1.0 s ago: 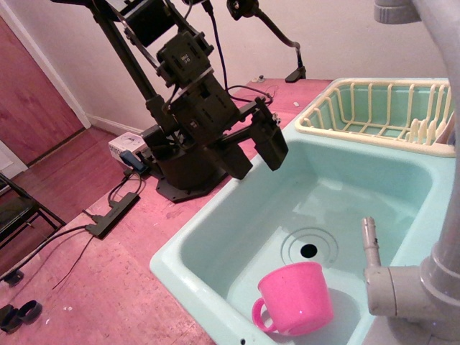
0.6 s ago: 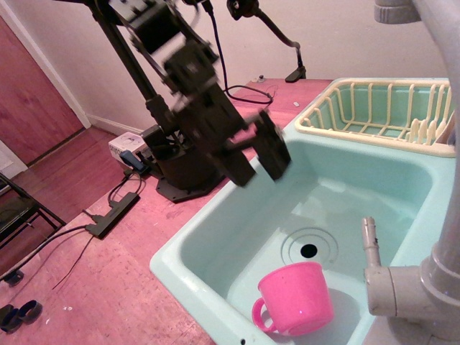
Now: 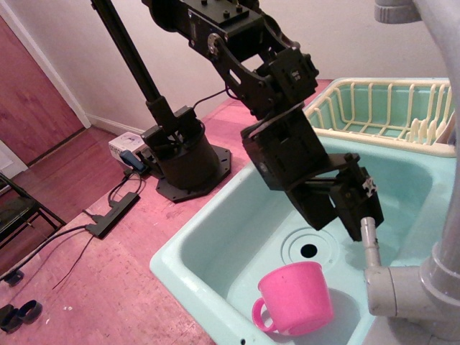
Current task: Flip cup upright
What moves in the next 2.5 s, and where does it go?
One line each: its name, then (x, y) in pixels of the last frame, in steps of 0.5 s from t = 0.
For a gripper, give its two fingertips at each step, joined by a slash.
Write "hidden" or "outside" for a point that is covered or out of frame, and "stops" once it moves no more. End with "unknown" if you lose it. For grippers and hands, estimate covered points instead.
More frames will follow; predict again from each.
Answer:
pink plastic cup: (295, 299) (295, 299) (293, 302) (286, 300) (260, 270) (251, 231)
black robot gripper: (325, 225)/(367, 235) (282, 240)/(311, 253) (273, 280)/(296, 293) (288, 313)/(312, 328) (280, 292)/(289, 300) (272, 243)/(280, 249)

